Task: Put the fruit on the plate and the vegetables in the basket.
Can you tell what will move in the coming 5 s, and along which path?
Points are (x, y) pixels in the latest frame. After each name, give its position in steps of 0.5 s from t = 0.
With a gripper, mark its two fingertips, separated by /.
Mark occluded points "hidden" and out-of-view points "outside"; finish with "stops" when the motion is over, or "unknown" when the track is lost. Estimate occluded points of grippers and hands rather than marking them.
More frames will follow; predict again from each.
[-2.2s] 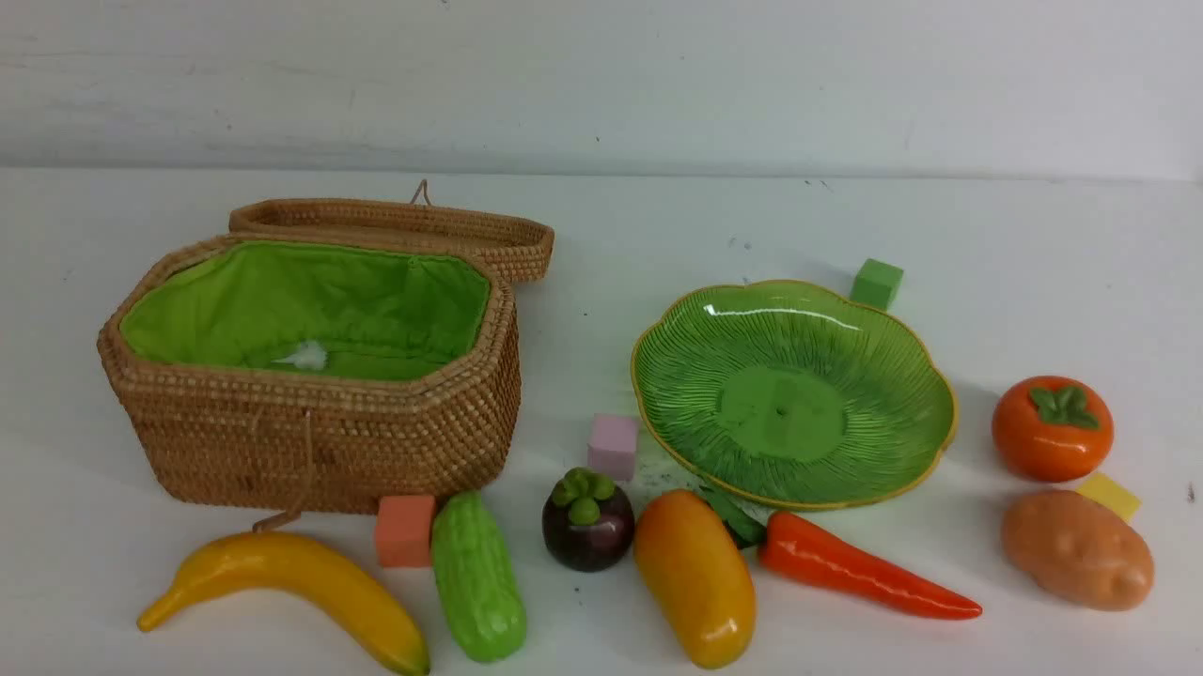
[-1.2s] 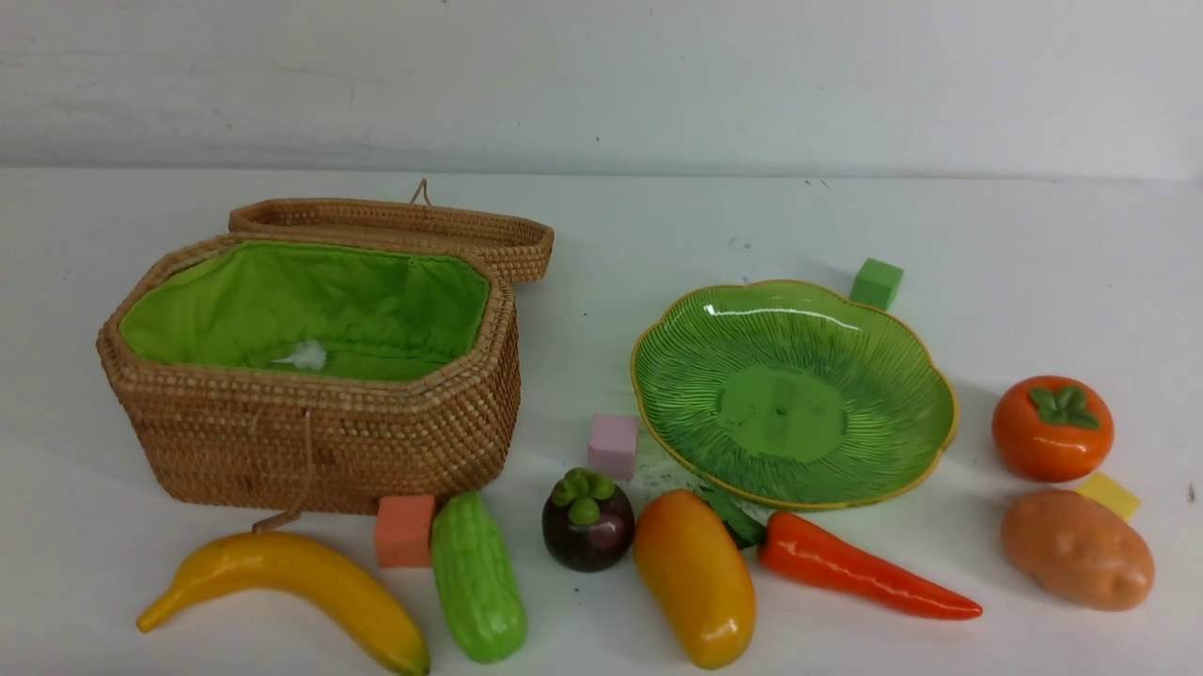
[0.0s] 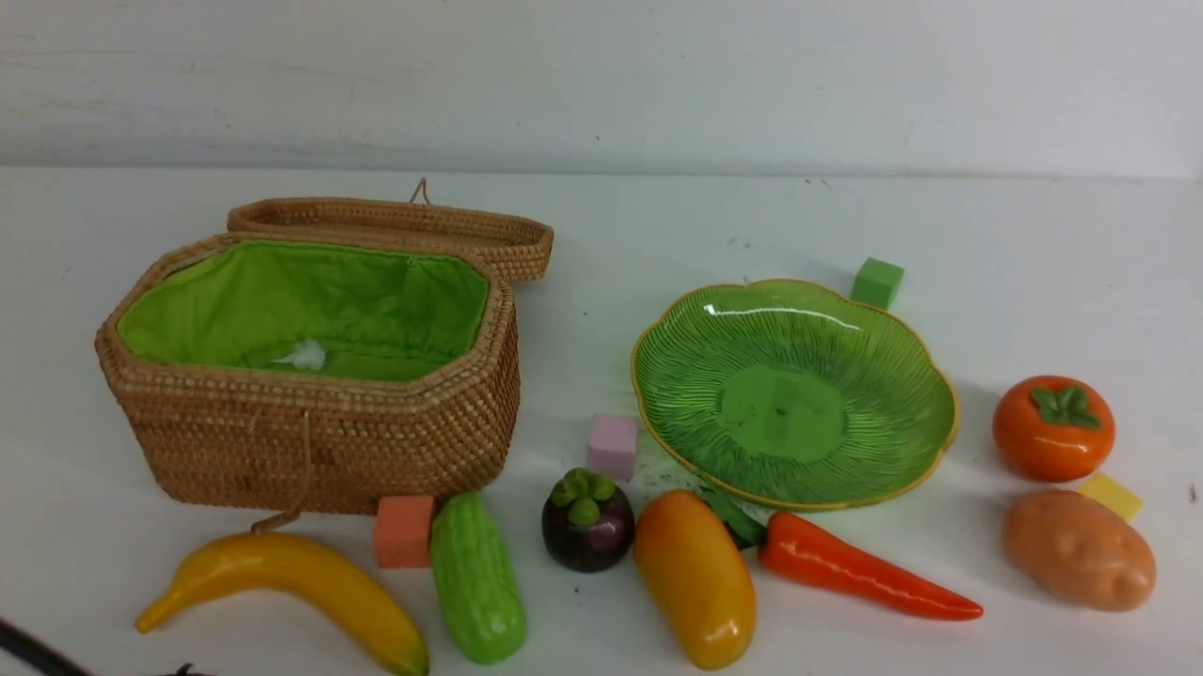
yellow banana: (295, 584) (295, 584) (295, 584) (295, 584) (295, 578) (281, 609) (276, 622) (275, 648) (274, 602) (608, 391) (739, 350)
robot's left gripper: outside (221, 633)/(221, 633) (310, 653)/(310, 653) (347, 591)/(347, 671) (341, 578)/(331, 651) (317, 627)/(317, 627) (313, 608)/(306, 673) (330, 628)/outside (301, 606)/(302, 662) (654, 308)/(685, 356) (817, 298)/(850, 323)

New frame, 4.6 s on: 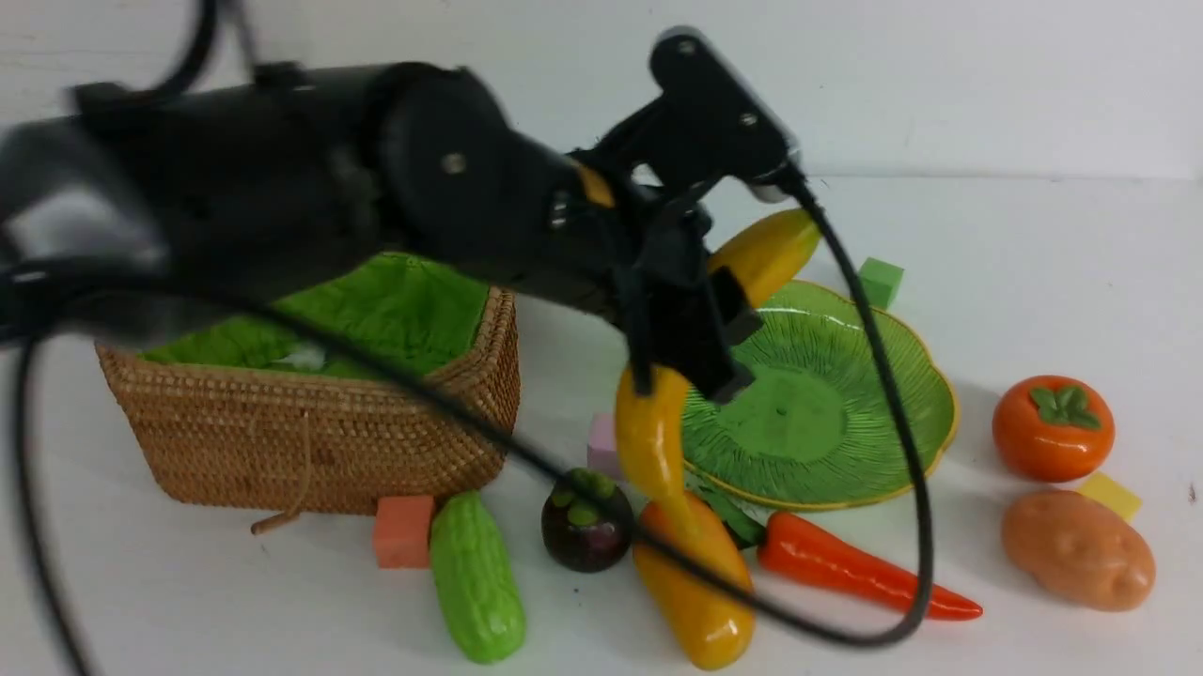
yellow banana: (692, 342) (750, 352) (785, 380) (783, 410) stops
green cucumber: (477, 576) (477, 576) (477, 576) (477, 576) (477, 576) (477, 576) (477, 576) (471, 578) (475, 561) (382, 395) (300, 308)
robot's left gripper: (714, 288)/(746, 330) (810, 305)/(843, 328) (786, 289)/(840, 324) (771, 213)/(784, 218) (485, 377)/(485, 377) (462, 605)/(523, 616) (442, 576)/(539, 579) (453, 613)/(522, 617) (426, 606)/(502, 615) (348, 376)/(409, 430) (227, 284)/(265, 342)

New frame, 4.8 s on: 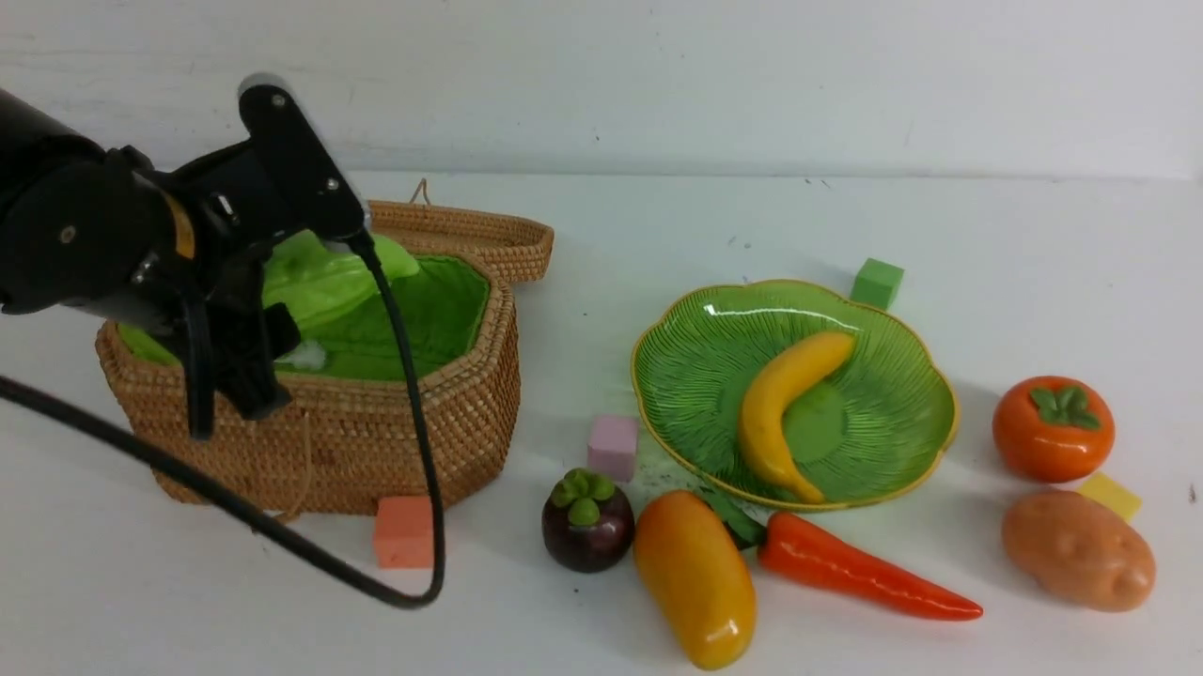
green cucumber: (303, 295) (296, 329) (298, 356) (310, 370) hidden hidden hidden hidden hidden hidden hidden
purple mangosteen: (588, 520) (588, 520) (588, 520) (588, 520) (588, 520) (589, 520) (591, 522) (596, 520) (602, 517) (594, 509) (624, 487)
robot's left gripper: (245, 285)/(285, 347) (222, 262)/(265, 328) (202, 241)/(270, 301) (344, 402)/(344, 402) (506, 549)/(506, 549) (535, 527)/(558, 535) (561, 478)/(619, 541) (568, 491)/(609, 561) (581, 486)/(619, 556) (560, 484)/(582, 532) (571, 476)/(573, 480)

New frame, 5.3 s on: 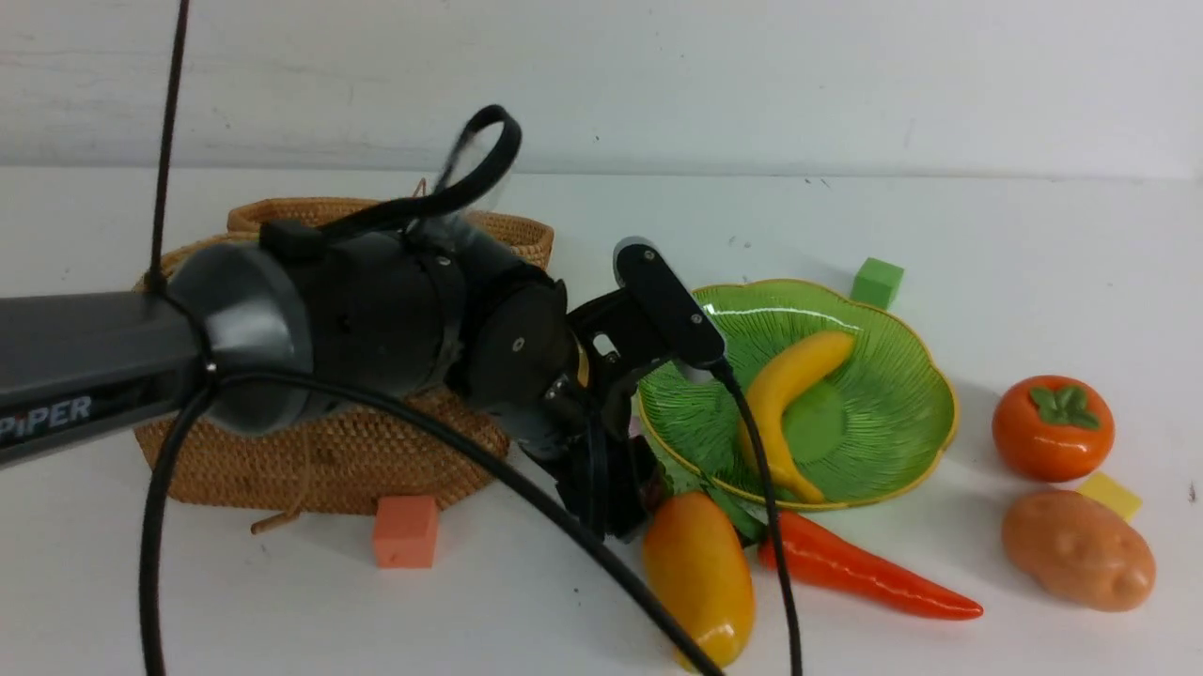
purple mangosteen: (626, 486) (626, 488) (626, 479) (627, 484) (628, 488) (626, 483) (625, 480) (627, 485) (619, 491) (666, 372) (716, 340)
robot's left gripper: (595, 431)/(632, 487) (614, 430)/(624, 508) (614, 426)/(621, 501) (614, 429)/(623, 507) (636, 452)/(640, 531) (655, 440)/(659, 526) (649, 417)/(650, 503) (648, 440)/(649, 524) (640, 452)/(641, 530) (648, 354)/(667, 436) (717, 304)/(772, 354)

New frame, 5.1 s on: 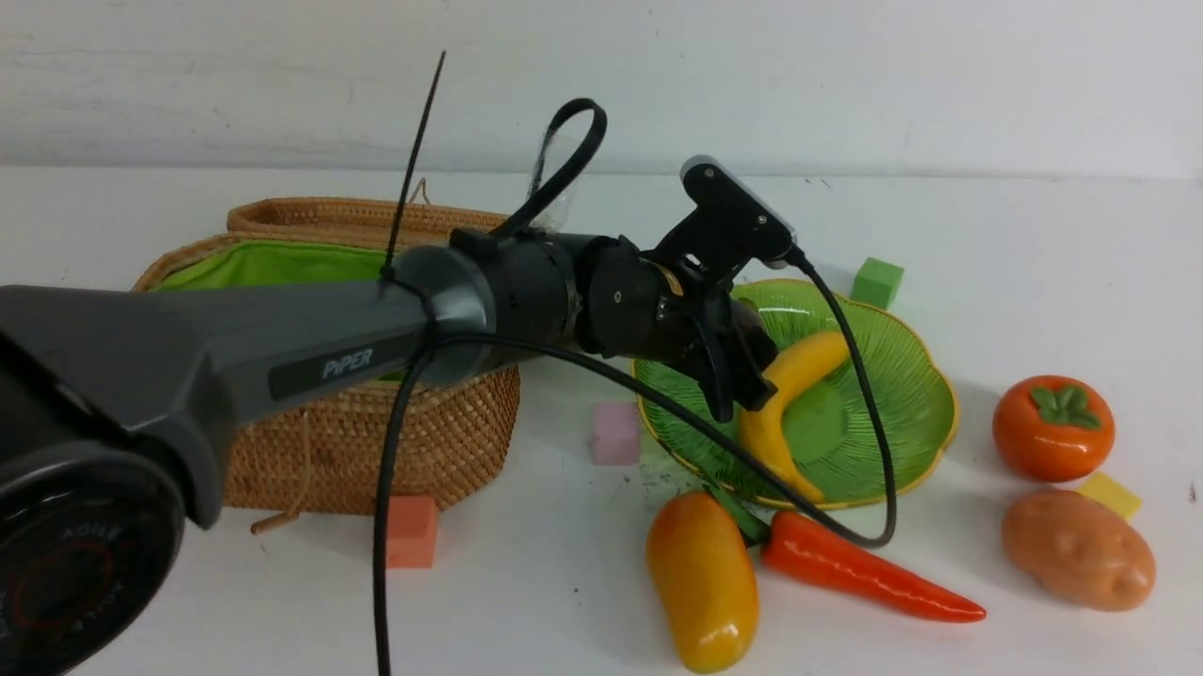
yellow-orange mango: (703, 580) (703, 580) (703, 580) (703, 580) (703, 580) (702, 580) (699, 580) (693, 580) (701, 492) (712, 381) (830, 321)
robot's left gripper: (719, 308)/(774, 358) (716, 297)/(782, 355) (733, 308)/(734, 308) (450, 328)/(451, 328) (139, 536)/(139, 536) (132, 547)/(132, 547) (132, 553)/(133, 553) (133, 558)/(133, 558) (134, 562)/(134, 563) (133, 561)/(134, 562) (124, 481)/(125, 483)
robot's right gripper: outside outside outside (1164, 478)/(1167, 477) (787, 594)/(796, 592) (662, 607)/(771, 585) (650, 609)/(746, 590) (647, 634)/(735, 617) (647, 636)/(733, 619) (629, 517)/(723, 503) (800, 332)/(882, 341)

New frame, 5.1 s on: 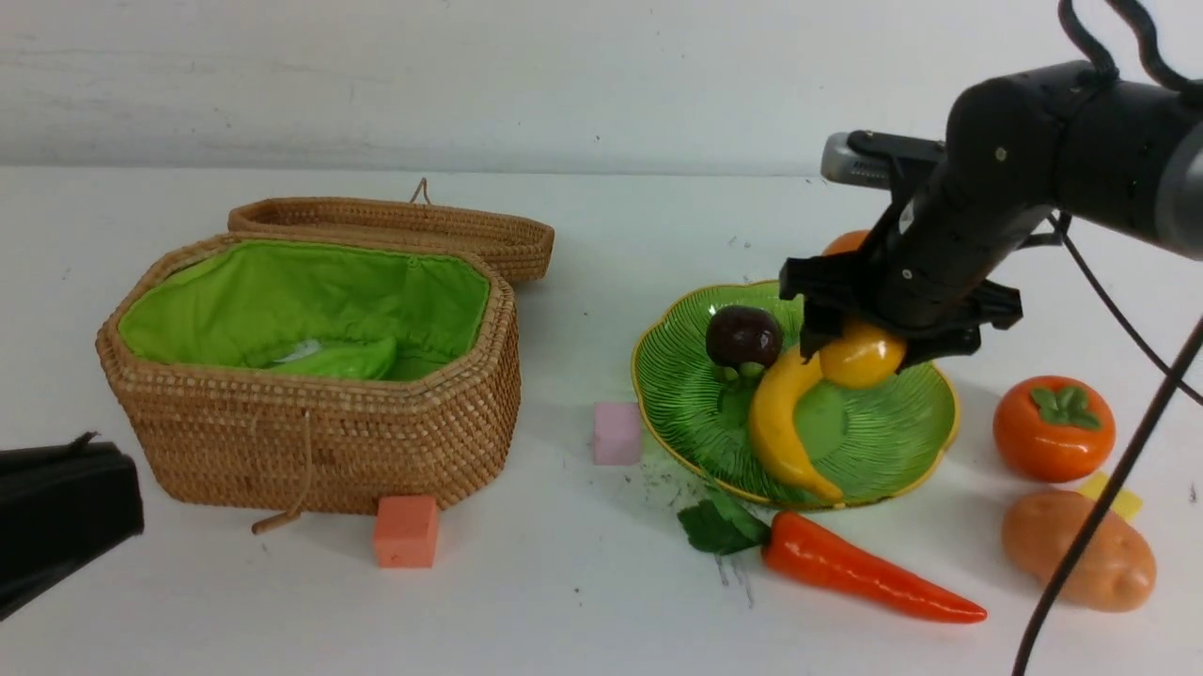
purple mangosteen: (742, 342) (716, 332) (729, 337) stops
yellow-orange mango: (859, 312) (900, 409) (877, 400) (883, 403) (889, 406) (891, 407) hidden (891, 407) stops
orange carrot with leaves: (840, 560) (840, 560) (840, 560) (840, 560) (837, 569) (787, 571) (589, 433) (301, 152) (267, 330) hidden hidden
robot's left gripper: (124, 481)/(125, 483) (125, 485)/(126, 487) (130, 531)/(133, 533) (131, 641)/(134, 646) outside outside (27, 499)/(35, 504) outside outside outside (71, 524)/(80, 529)
robot's right gripper: (809, 344)/(890, 353) (816, 380)/(913, 387) (903, 530)/(937, 507) (875, 617)/(911, 558) (866, 636)/(891, 587) outside/(898, 661) (594, 458)/(626, 419) (334, 236)/(370, 206) (283, 316)/(339, 246) (438, 265)/(480, 216) (816, 250)/(816, 250)

